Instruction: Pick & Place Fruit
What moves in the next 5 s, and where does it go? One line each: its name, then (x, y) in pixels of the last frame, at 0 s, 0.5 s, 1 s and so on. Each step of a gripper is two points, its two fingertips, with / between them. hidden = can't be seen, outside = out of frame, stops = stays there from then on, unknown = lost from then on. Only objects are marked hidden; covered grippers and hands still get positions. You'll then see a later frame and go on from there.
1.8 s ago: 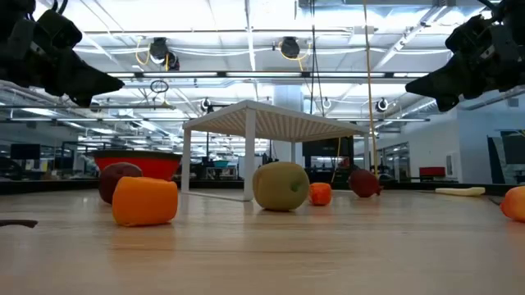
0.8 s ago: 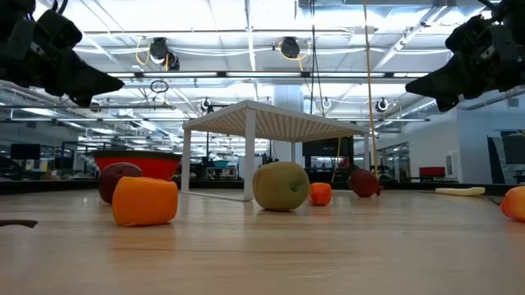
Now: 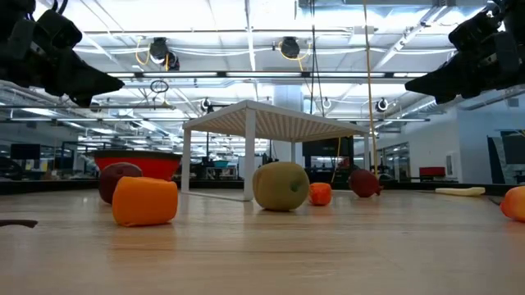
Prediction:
robot's left gripper: (123, 85)/(122, 84) (123, 79)/(122, 78) (129, 46)/(129, 44) (148, 36)/(149, 35) (170, 51)/(171, 50) (142, 97)/(144, 97) (133, 121)/(134, 121) (143, 127)/(145, 127) (152, 123)/(160, 122) (130, 135)/(147, 135) (131, 152)/(147, 154)

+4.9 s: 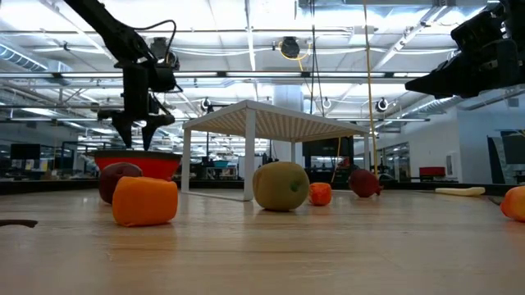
red and gray colander: (137, 168) (137, 168) (138, 168) (139, 168) (144, 167) (156, 162) (157, 159) (157, 158) (150, 150) (163, 116) (191, 65)
robot's left gripper: (132, 149)/(147, 151) (130, 159)/(144, 161) (132, 148)/(147, 151) (130, 161)/(144, 163) (133, 164)/(137, 164) (134, 163)/(135, 163) (139, 136)/(139, 136) (138, 130)/(138, 130) (138, 125)/(138, 125) (140, 89)/(140, 89) (169, 41)/(169, 41)

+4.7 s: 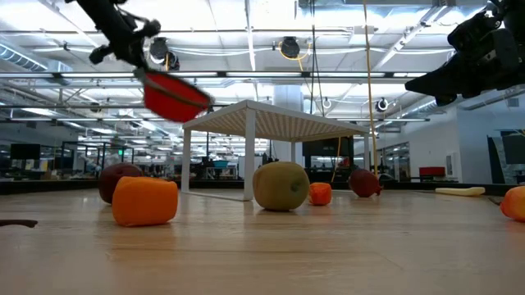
red and gray colander: (175, 97) (202, 44) (223, 2) hidden hidden (271, 19) (258, 46) (247, 68) (247, 70) (247, 71) (245, 74)
robot's left gripper: (149, 66)/(149, 66) (180, 30)/(180, 30) outside outside outside (232, 26)/(232, 26) (214, 49)/(214, 49) (208, 56)/(208, 56) (209, 58)/(209, 58) (207, 60)/(208, 59) (208, 70)/(213, 66)

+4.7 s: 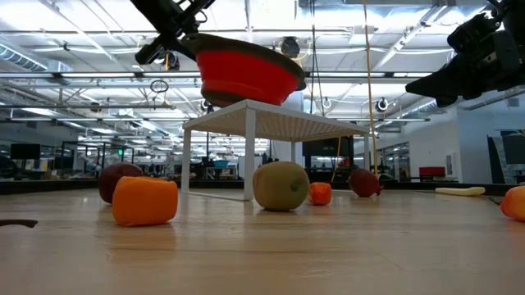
robot's left gripper: (209, 65)/(211, 63) (205, 74)/(212, 67) (195, 71)/(208, 58) outside outside outside outside outside outside outside outside

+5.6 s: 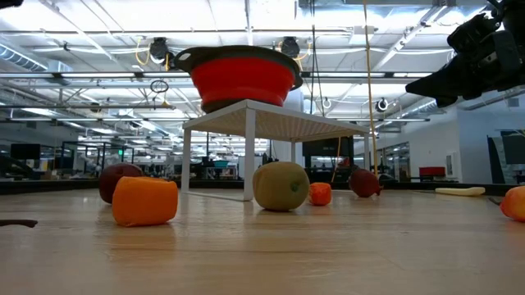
robot's left gripper: outside outside outside outside outside outside (142, 24)/outside outside outside outside outside

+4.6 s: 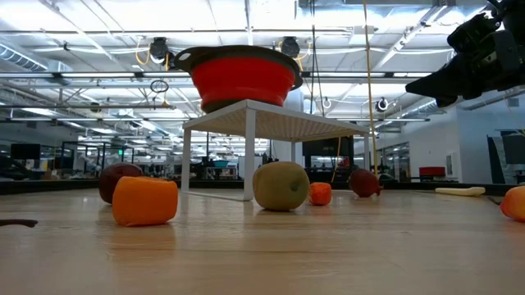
red and yellow mango: hidden hidden hidden hidden hidden (219, 1) (218, 3) (227, 4) (235, 5) (243, 11) (248, 39)
robot's left gripper: outside outside outside outside outside outside outside (232, 9)/(248, 4) (233, 3)/outside (244, 28)/(258, 12) (240, 61)/(256, 46)

